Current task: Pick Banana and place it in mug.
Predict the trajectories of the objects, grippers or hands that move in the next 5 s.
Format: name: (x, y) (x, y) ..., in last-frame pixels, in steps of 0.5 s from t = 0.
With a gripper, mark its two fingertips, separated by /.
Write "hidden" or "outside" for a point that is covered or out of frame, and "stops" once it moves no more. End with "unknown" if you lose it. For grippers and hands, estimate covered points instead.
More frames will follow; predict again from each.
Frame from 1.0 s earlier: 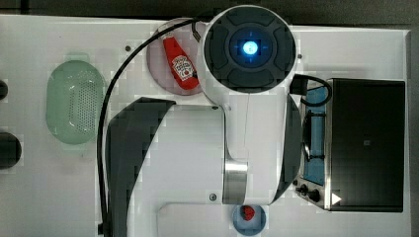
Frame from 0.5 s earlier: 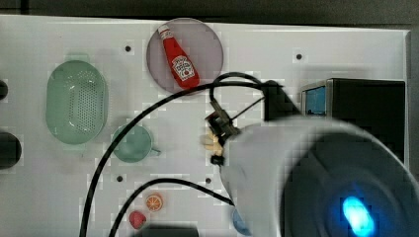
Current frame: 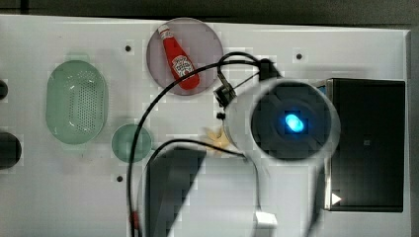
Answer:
peeled yellow toy banana: (217, 140) hidden hidden hidden hidden hidden (233, 131) (209, 127) (140, 136) (112, 144) hidden
gripper: (253, 140)/(228, 104) (231, 163)/(213, 138) (234, 147)/(218, 124) (229, 157)/(213, 136) (220, 143)/(212, 132) (228, 150)/(222, 141) (239, 145)/(230, 132) (212, 147)/(202, 133) (136, 156)/(126, 143) (112, 162)/(105, 151) (131, 157)/(126, 145)

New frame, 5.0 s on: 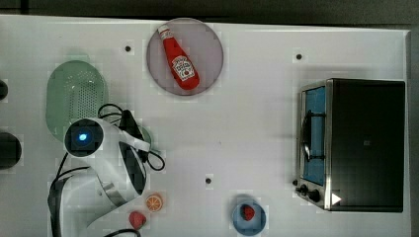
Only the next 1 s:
gripper: (132, 157)/(126, 144) (131, 159)/(120, 132) (135, 157)/(123, 128)

